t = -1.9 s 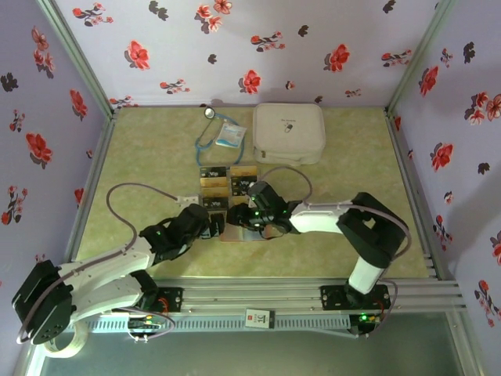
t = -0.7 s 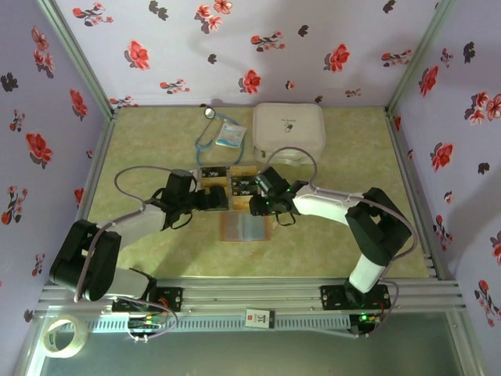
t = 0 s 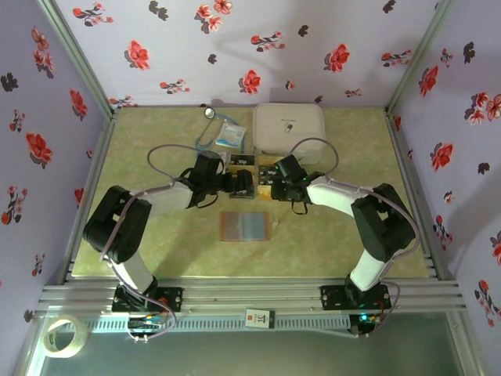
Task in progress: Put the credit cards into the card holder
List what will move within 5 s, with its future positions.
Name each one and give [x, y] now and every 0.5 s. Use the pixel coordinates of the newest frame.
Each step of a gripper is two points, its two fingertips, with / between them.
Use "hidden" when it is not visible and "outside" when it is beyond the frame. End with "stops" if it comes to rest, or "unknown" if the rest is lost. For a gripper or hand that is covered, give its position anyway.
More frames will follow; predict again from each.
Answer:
robot's left gripper: [229, 181]/[250, 178] [227, 178]/[248, 175] [199, 194]/[222, 189] [198, 215]/[224, 215] [198, 220]/[224, 222] [193, 220]/[220, 220] stops
robot's right gripper: [277, 192]/[287, 192] [286, 190]/[297, 191] [287, 187]/[303, 187] [258, 186]/[270, 180] [251, 188]/[260, 181] [247, 188]/[254, 181] [244, 188]/[251, 180] [246, 189]/[250, 184] [247, 187]/[248, 186] [245, 187]/[245, 187] [239, 178]/[239, 178]

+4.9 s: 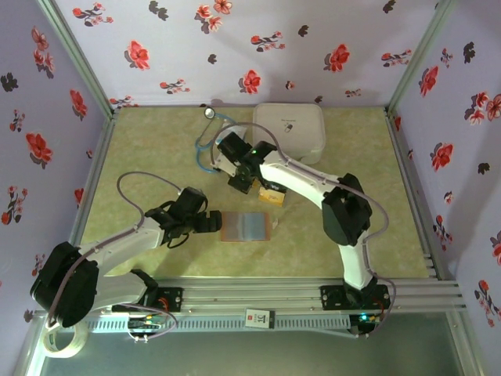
black VIP card: [240, 184] [240, 195] [246, 202] [247, 211] [247, 215] [252, 219] [255, 218] [251, 216] stops
robot's left gripper: [189, 221]/[216, 219] [192, 216]/[218, 216] [193, 215]/[220, 217] [199, 217]/[226, 222] [201, 216]/[227, 222] [200, 218]/[226, 224] [200, 220]/[226, 225] [200, 220]/[227, 225] [197, 224]/[224, 231] stops
robot's right gripper: [241, 180]/[241, 180] [240, 191]/[240, 191] [251, 201]/[251, 201] [255, 216]/[255, 216] [251, 215]/[251, 215] [257, 219]/[257, 219] [262, 219]/[262, 219] [255, 216]/[255, 216] [253, 217]/[253, 217] stops

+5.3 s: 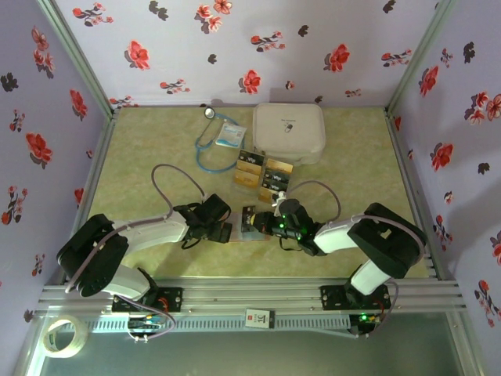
robot's left gripper: [197, 225]/[224, 231] [197, 225]/[224, 231] [197, 225]/[224, 231] [197, 225]/[224, 231] [197, 225]/[224, 231] [197, 225]/[224, 231] [197, 225]/[224, 231] [197, 225]/[224, 231] [190, 221]/[217, 223] stops
robot's right gripper: [253, 219]/[253, 219] [254, 220]/[254, 220] [252, 220]/[252, 220] [251, 223]/[251, 223] [250, 225]/[250, 225] [251, 226]/[251, 226] [249, 227]/[249, 227] [241, 223]/[247, 225] [242, 218]/[255, 219] [254, 217]/[256, 217] [252, 219]/[254, 219]

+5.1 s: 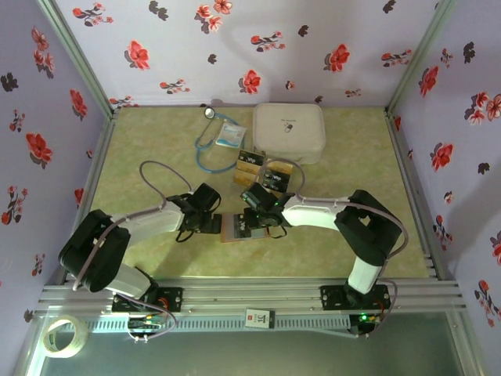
black VIP card: [243, 226] [239, 226] [230, 227] [230, 227] [230, 227] [230, 227] [230, 227] [230, 227] [230, 227] [230, 227] hidden
robot's left gripper: [186, 223]/[214, 224] [187, 222]/[214, 224] [187, 222]/[215, 224] [185, 220]/[213, 221] [184, 216]/[211, 217] [194, 216]/[222, 219] [201, 218]/[229, 220] [204, 219]/[231, 222] [209, 219]/[236, 223] [214, 219]/[241, 224] [217, 222]/[243, 228]
robot's right gripper: [252, 220]/[253, 220] [247, 220]/[249, 220] [239, 221]/[240, 221] [240, 220]/[245, 219] [251, 222]/[256, 221] [259, 210]/[263, 211] [255, 215]/[257, 215] [253, 215]/[255, 215] [251, 216]/[252, 216] [246, 216]/[247, 216] [246, 216]/[247, 216]

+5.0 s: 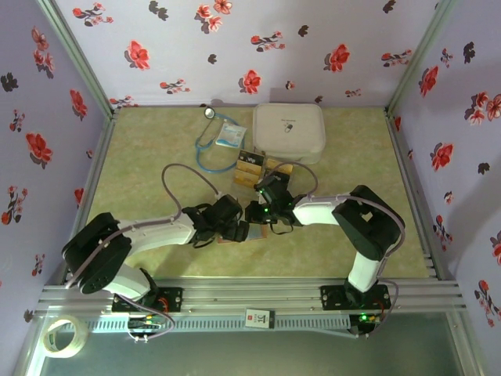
brown card holder with clear sleeves: [242, 227] [242, 227] [242, 227] [242, 227] [241, 227] [240, 227] [239, 226] [238, 226] [237, 226] [245, 226] [253, 226]
black VIP card: hidden hidden hidden hidden hidden [229, 227] [228, 227] [227, 227] [226, 226] [233, 226] [241, 226]
robot's left gripper: [217, 222]/[243, 228] [216, 225]/[242, 231] [216, 225]/[241, 232] [215, 225]/[241, 232] [215, 223]/[241, 230] [190, 212]/[219, 214] [181, 206]/[209, 204] [183, 209]/[211, 207] [188, 212]/[216, 211] [192, 215]/[219, 214] [197, 213]/[224, 213]
robot's right gripper: [246, 216]/[247, 216] [244, 215]/[249, 216] [245, 210]/[253, 211] [245, 213]/[253, 215] [242, 216]/[249, 217] [226, 206]/[235, 207] [215, 219]/[224, 220] [244, 209]/[258, 208] [264, 221]/[275, 220] [280, 221]/[280, 221] [283, 208]/[302, 207]

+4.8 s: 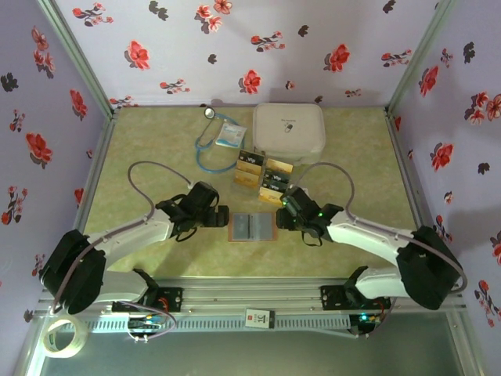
robot's right gripper: [282, 217]/[295, 217] [281, 184]/[302, 180] [269, 189]/[280, 182] [272, 195]/[282, 189] [272, 196]/[281, 189] [271, 196]/[280, 189] [271, 195]/[277, 190] [269, 197]/[274, 193] [267, 201]/[272, 197] stops

